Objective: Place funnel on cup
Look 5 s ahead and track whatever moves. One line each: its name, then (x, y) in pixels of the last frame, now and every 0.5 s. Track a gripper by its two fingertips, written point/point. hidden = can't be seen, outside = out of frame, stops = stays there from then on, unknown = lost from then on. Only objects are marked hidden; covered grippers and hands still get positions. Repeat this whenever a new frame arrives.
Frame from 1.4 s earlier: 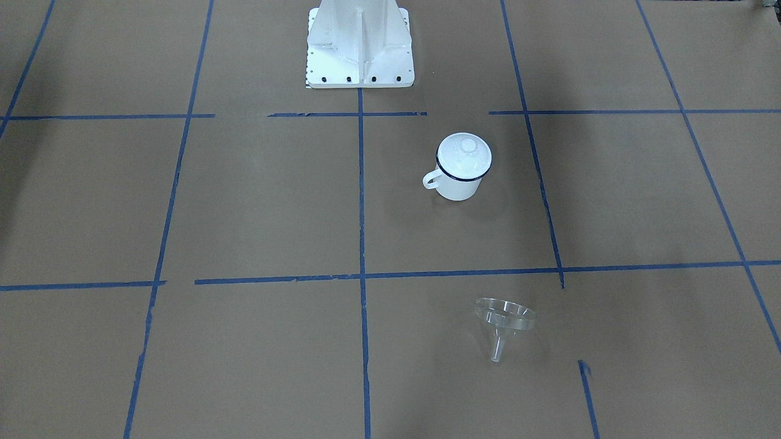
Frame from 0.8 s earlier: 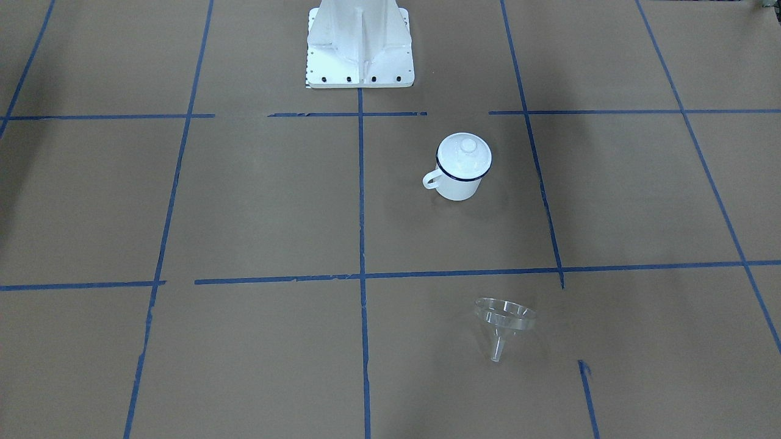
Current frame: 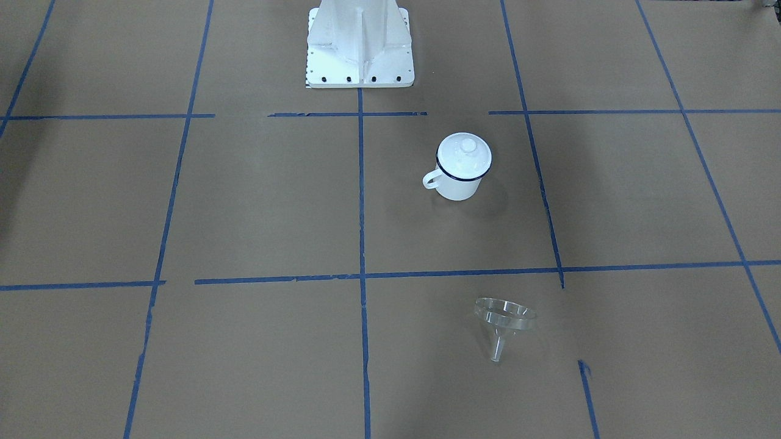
white round lid: (464, 155) (464, 155) (464, 155) (464, 155) (464, 155) (464, 155) (464, 155) (466, 155) (473, 155) (493, 153) (513, 152)
robot's left gripper: outside (704, 194)/(654, 184) (563, 160)/(518, 158) (502, 145)/(459, 146) (492, 145)/(455, 146) (488, 145)/(455, 147) (484, 146)/(456, 147) (477, 147)/(461, 147) (505, 132)/(488, 131) (559, 106)/(542, 104) (536, 138)/(521, 137)

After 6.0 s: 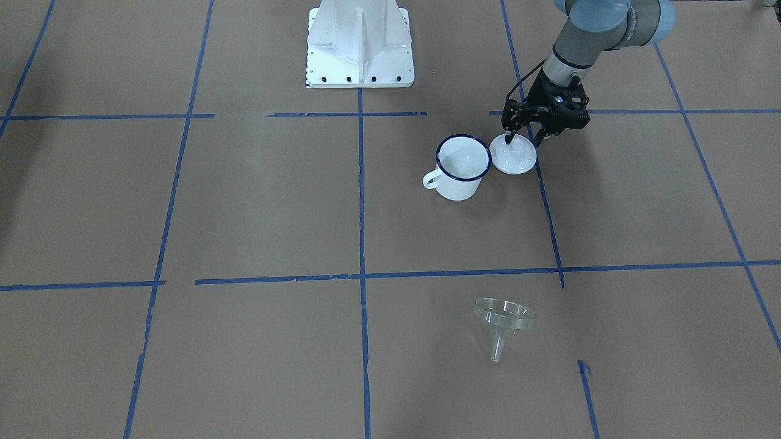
clear funnel: (503, 322) (503, 322) (503, 322) (503, 322) (505, 315) (508, 307) (512, 274) (520, 209) (528, 143) (515, 138) (491, 147)
robot's left gripper: (533, 145)/(509, 143) (556, 156)/(517, 152) (525, 224)/(500, 235) (510, 291)/(495, 310) (503, 314)/(495, 329) (501, 324)/(500, 325) (496, 275)/(495, 276) (500, 161)/(498, 161) (498, 129)/(495, 130) (479, 157)/(477, 157) (460, 142)/(458, 143)

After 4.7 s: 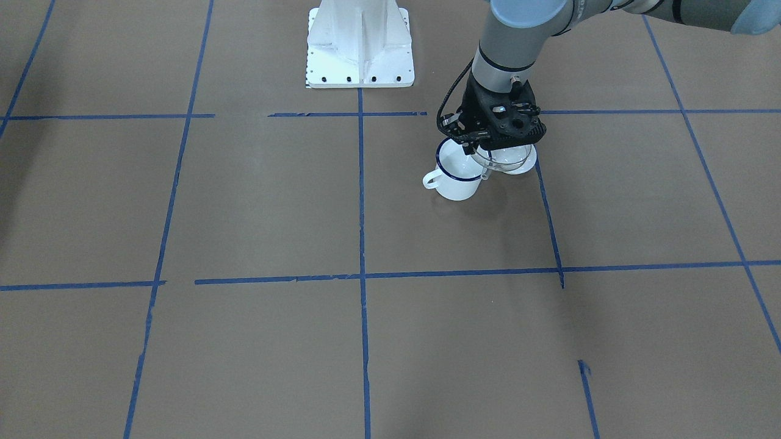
clear funnel: (503, 152) (480, 143) (473, 147) (470, 152) (467, 156) stops
robot's left gripper: (471, 151)/(469, 151) (452, 138)/(450, 138) (450, 143)/(448, 144) (447, 150)/(445, 150) (444, 154)/(442, 154) (445, 155)/(438, 156) (469, 149)/(439, 152) (601, 156)/(552, 152) outside/(742, 144) outside outside

